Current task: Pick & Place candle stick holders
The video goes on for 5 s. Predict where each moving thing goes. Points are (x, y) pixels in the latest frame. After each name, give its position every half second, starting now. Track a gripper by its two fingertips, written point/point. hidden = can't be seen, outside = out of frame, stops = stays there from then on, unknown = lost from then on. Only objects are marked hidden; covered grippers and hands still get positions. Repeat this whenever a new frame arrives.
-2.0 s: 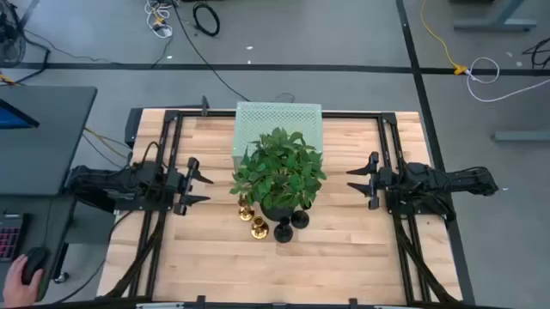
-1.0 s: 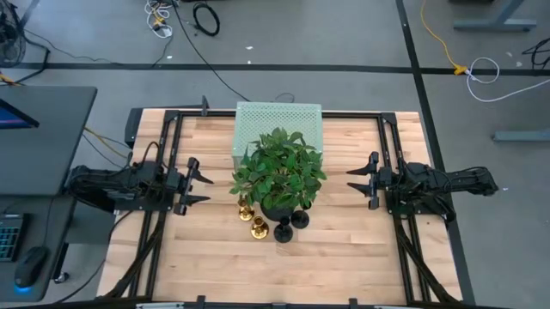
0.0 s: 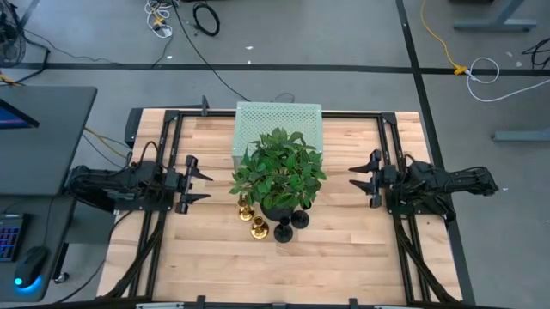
black candlestick holder: (302, 214) (302, 214) (302, 214) (302, 214) (302, 214) (302, 214) (302, 214) (321, 196) (338, 158) (346, 124) (320, 104)
robot's right gripper: (348, 180)/(348, 170) (345, 184)/(344, 175) (335, 190)/(333, 181) (320, 204)/(318, 194) (302, 215)/(302, 205) (297, 213)/(297, 209) (298, 210)/(298, 209) (318, 190)/(318, 189) (345, 147)/(345, 147) (347, 114)/(347, 114) (319, 92)/(319, 92)

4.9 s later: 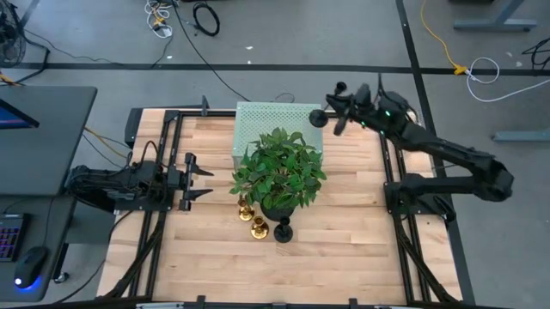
black candlestick holder: (327, 106) (296, 96) (290, 96) (284, 95) stops
robot's right gripper: (325, 97)/(325, 97) (292, 85)/(292, 85) (281, 83)/(281, 83) (279, 84)/(279, 84) (277, 87)/(277, 87) (278, 88)/(278, 88) (277, 91)/(278, 89) (277, 91)/(280, 87) (281, 91)/(286, 83) (309, 104)/(314, 94) (329, 165)/(330, 155)

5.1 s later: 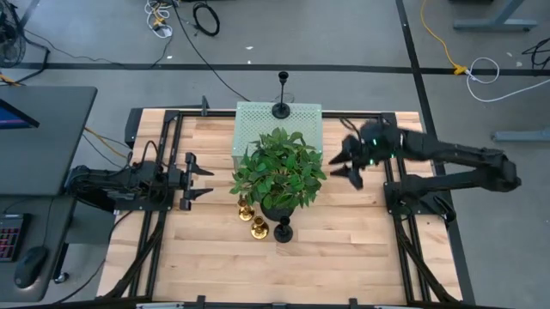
black candlestick holder: (284, 230) (284, 230) (284, 230) (284, 230) (284, 230) (283, 232) (280, 239) (276, 245) (272, 250) (268, 255) (268, 262)
robot's left gripper: (215, 176)/(214, 189) (216, 176)/(214, 189) (215, 175)/(214, 188) (215, 176)/(214, 189) (215, 175)/(214, 189) (215, 175)/(214, 188) (215, 175)/(214, 188) (214, 176)/(211, 189) (209, 184)/(202, 197) (215, 203)/(208, 218) (252, 246)/(244, 265)
robot's right gripper: (328, 176)/(328, 166) (316, 214)/(313, 203) (299, 232)/(298, 220) (285, 234)/(285, 222) (283, 230)/(284, 218) (278, 228)/(278, 226) (278, 231)/(278, 230) (265, 244)/(265, 244) (265, 250)/(265, 250) (264, 253)/(264, 253) (264, 261)/(264, 260)

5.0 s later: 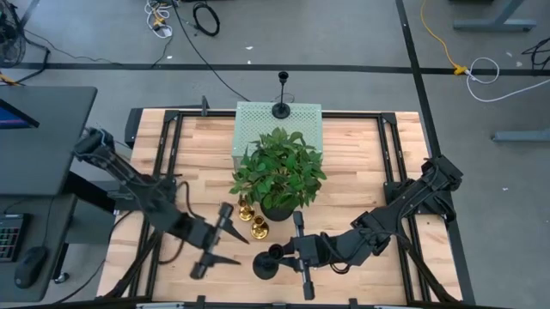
black candlestick holder: (268, 262) (269, 262) (269, 260) (270, 259) (270, 258) (270, 258) (262, 256) (241, 243) (223, 219) (208, 188) (192, 168)
robot's left gripper: (252, 246)/(244, 265) (277, 243)/(271, 262) (276, 251)/(268, 268) (284, 251)/(277, 269) (283, 255)/(280, 263) (281, 259)/(281, 260) (276, 260)/(276, 260) (252, 245)/(252, 245) (235, 218)/(235, 218) (218, 185)/(218, 185) (200, 163)/(200, 163)
robot's right gripper: (264, 261)/(264, 260) (265, 261)/(265, 261) (265, 260)/(265, 260) (265, 257)/(265, 257) (265, 257)/(265, 257) (265, 258)/(265, 255) (273, 263)/(272, 260) (294, 272)/(294, 269) (309, 274)/(310, 271) (317, 269)/(317, 266) (317, 253)/(318, 250)

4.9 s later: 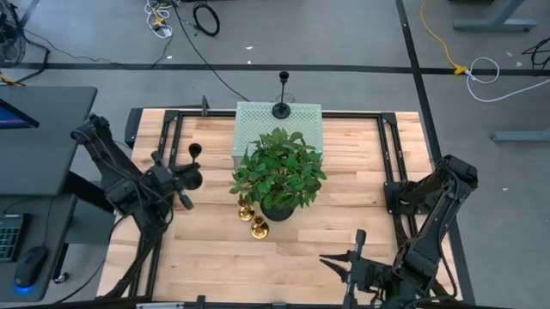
black candlestick holder: (192, 169) (190, 161) (186, 156) (185, 153) (192, 130) (217, 106) (238, 106) (242, 103) (247, 101) stops
robot's left gripper: (200, 164)/(200, 164) (196, 157)/(196, 157) (192, 152)/(192, 152) (187, 138)/(187, 138) (197, 127)/(197, 127) (225, 105)/(225, 105) (245, 105)/(245, 105) (247, 101)/(247, 101) (255, 102)/(255, 102) (254, 97)/(254, 97) (256, 97)/(256, 98)
robot's right gripper: (318, 258)/(319, 255) (311, 237)/(312, 235) (305, 224)/(306, 222) (293, 224)/(294, 222) (291, 218)/(292, 216) (293, 219)/(293, 217) (294, 215)/(295, 213) (296, 210)/(297, 208) (299, 204)/(300, 202) (300, 202)/(301, 200) (299, 198)/(300, 196)

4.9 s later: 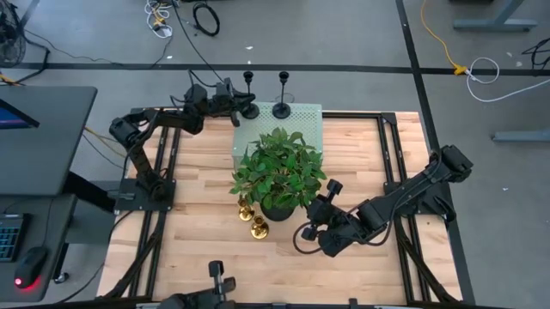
robot's left gripper: (256, 97)/(256, 97) (256, 96)/(256, 99) (253, 92)/(255, 98) (247, 93)/(247, 101) (238, 109)/(234, 116) (236, 139)/(232, 147) (241, 164)/(238, 173) (245, 168)/(245, 178) (249, 167)/(249, 177) (259, 170)/(259, 180) (261, 171)/(261, 179)

